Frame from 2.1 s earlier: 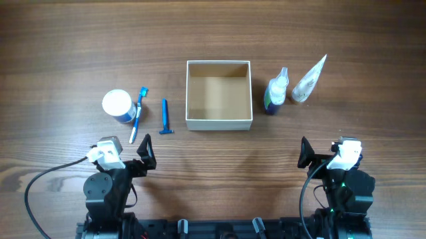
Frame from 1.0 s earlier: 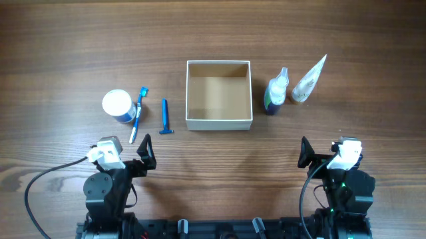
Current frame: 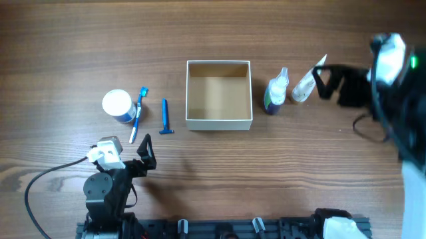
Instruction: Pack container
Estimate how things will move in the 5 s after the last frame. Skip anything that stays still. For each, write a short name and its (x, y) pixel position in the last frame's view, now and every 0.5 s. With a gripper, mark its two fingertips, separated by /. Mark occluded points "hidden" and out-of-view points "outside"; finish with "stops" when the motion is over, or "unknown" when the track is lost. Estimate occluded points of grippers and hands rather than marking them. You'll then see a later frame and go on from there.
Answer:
blue pump bottle: (276, 93) (276, 93) (276, 93) (276, 93) (278, 87) (253, 85) (235, 84) (240, 78) stops
white tube: (308, 82) (308, 82) (307, 81) (305, 80) (305, 79) (305, 78) (305, 78) (305, 78) (305, 78) (300, 80) (287, 85)
robot's right gripper: (311, 70)/(346, 74) (271, 82)/(307, 86) (267, 83)/(294, 88) (269, 87)/(290, 90) (272, 88)/(285, 88) (247, 75)/(262, 74) (230, 76)/(243, 76) (233, 75)/(267, 73) (310, 47)/(353, 52) (297, 73)/(318, 68) (309, 74)/(309, 74)

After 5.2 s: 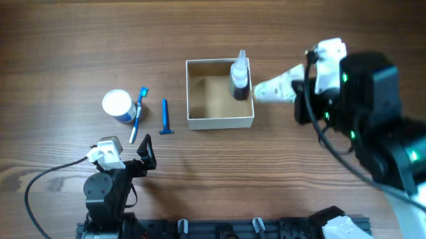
white tube: (282, 87) (237, 92) (244, 97) stops
round white and blue jar: (119, 106) (119, 106) (119, 106) (119, 106) (119, 106) (119, 106) (119, 106) (119, 106) (118, 105) (187, 79) (213, 80)
robot's left gripper: (115, 140)/(147, 136) (115, 140)/(147, 136) (115, 140)/(147, 136) (115, 140)/(147, 136) (115, 139)/(147, 135) (87, 126)/(123, 112) (87, 108)/(121, 93) (100, 106)/(131, 95) (108, 112)/(131, 105) (162, 71)/(188, 72) (204, 83)/(230, 85)
robot's right gripper: (295, 85)/(296, 85) (242, 79)/(243, 79) (244, 88)/(256, 86) (331, 58)/(371, 76) (339, 71)/(376, 92) (322, 70)/(357, 89) (316, 73)/(350, 90) stops

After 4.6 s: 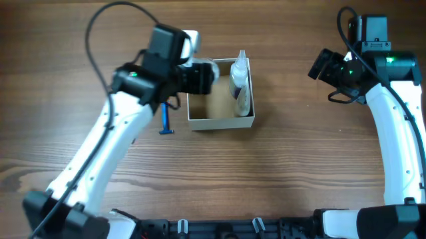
round white and blue jar: (204, 73) (215, 82) stops
blue and white toothbrush: (138, 115) (138, 115) (138, 115) (138, 115) (139, 115) (158, 102) (189, 81) (197, 92) (197, 96) stops
blue razor: (165, 118) (165, 118) (165, 118) (165, 118) (165, 118) (165, 118) (165, 118) (165, 118) (165, 118) (160, 120) (187, 88)
robot's left gripper: (185, 71)/(213, 76) (204, 83)/(233, 85) (131, 80)/(166, 72) (125, 113)/(151, 107) (134, 115)/(145, 113) (136, 111)/(138, 111) (193, 65)/(195, 65) (173, 88)/(194, 87) (149, 106)/(164, 105) (157, 114)/(161, 114) (179, 73)/(181, 73)

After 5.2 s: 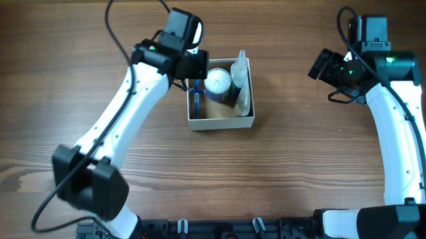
blue razor: (196, 77) (208, 103) stops
robot's left gripper: (198, 64)/(200, 64) (174, 74)/(209, 78) (137, 73)/(180, 76) (122, 101)/(159, 101) (129, 135)/(161, 135) (126, 132)/(159, 133) stops
robot's right gripper: (316, 73)/(350, 90) (316, 73)/(350, 90) (316, 73)/(350, 90) (316, 73)/(350, 90) (316, 73)/(350, 90) (316, 73)/(350, 90) (332, 69)/(369, 88) (329, 128)/(371, 133) (307, 139)/(343, 141) stops

